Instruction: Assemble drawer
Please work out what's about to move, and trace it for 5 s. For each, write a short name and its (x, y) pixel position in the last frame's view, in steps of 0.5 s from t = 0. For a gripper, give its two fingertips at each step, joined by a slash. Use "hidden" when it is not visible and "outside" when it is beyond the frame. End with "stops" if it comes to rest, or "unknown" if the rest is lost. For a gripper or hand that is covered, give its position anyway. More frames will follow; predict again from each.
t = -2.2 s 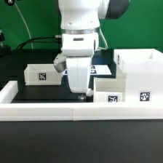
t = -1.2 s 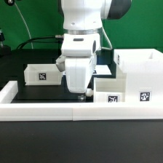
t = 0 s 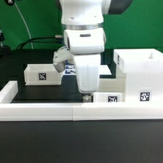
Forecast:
white drawer with knob: (108, 94) (108, 94) (121, 94) (124, 94) (125, 94) (130, 94) stops
gripper: (84, 100)/(82, 88) (86, 101)/(83, 90) (106, 100)/(101, 88) (93, 101)/(90, 90) (93, 98)/(92, 88) (104, 97)/(102, 86) (102, 93)/(102, 82) (78, 89)/(81, 80) (54, 73)/(61, 66) (50, 73)/(59, 66) (43, 65)/(61, 61)

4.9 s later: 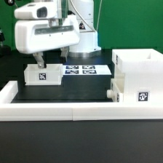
white drawer with knob: (44, 74) (44, 74) (44, 74) (44, 74) (44, 74) (44, 74) (44, 74) (45, 74) (49, 72) (56, 66) (63, 61)
gripper: (43, 68)/(60, 64) (42, 57)/(65, 56) (44, 60)/(68, 59) (50, 67)/(71, 66) (50, 68)/(71, 66) (52, 75)/(73, 73) (53, 76)/(71, 74) (61, 75)/(63, 75) (61, 75)/(63, 75) (64, 67)/(66, 67) (76, 59)/(78, 59)

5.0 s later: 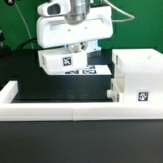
white drawer with knob: (63, 61) (65, 62) (69, 64) (78, 67) (83, 69) (86, 71) (90, 74) (95, 76) (97, 76) (99, 77) (103, 78)
gripper: (76, 59)/(78, 59) (77, 60)/(79, 60) (76, 61)/(77, 61) (76, 65)/(77, 65) (76, 65)/(76, 65) (79, 69)/(79, 68) (79, 69)/(79, 69) (82, 74)/(82, 73) (83, 74)/(83, 74) (87, 74)/(86, 74) (90, 75)/(90, 75)

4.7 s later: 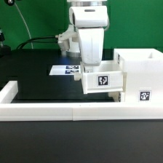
white drawer with knob: (101, 77) (103, 78) (106, 78) (107, 78) (108, 78) (108, 78) (108, 78) (108, 78) (111, 78) (118, 77) (126, 77)
gripper: (88, 75)/(88, 74) (90, 76)/(90, 75) (94, 76)/(94, 75) (98, 76)/(97, 75) (96, 76)/(96, 73) (95, 64)/(95, 58) (76, 49)/(77, 44) (58, 69)/(60, 61) (71, 83)/(74, 72) (88, 82)/(89, 72) (99, 82)/(100, 71)

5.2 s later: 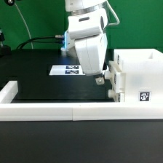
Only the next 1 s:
white drawer with knob: (129, 77) (131, 77) (134, 77)
gripper: (101, 82)/(103, 71) (106, 80)/(109, 69) (105, 81)/(108, 69)

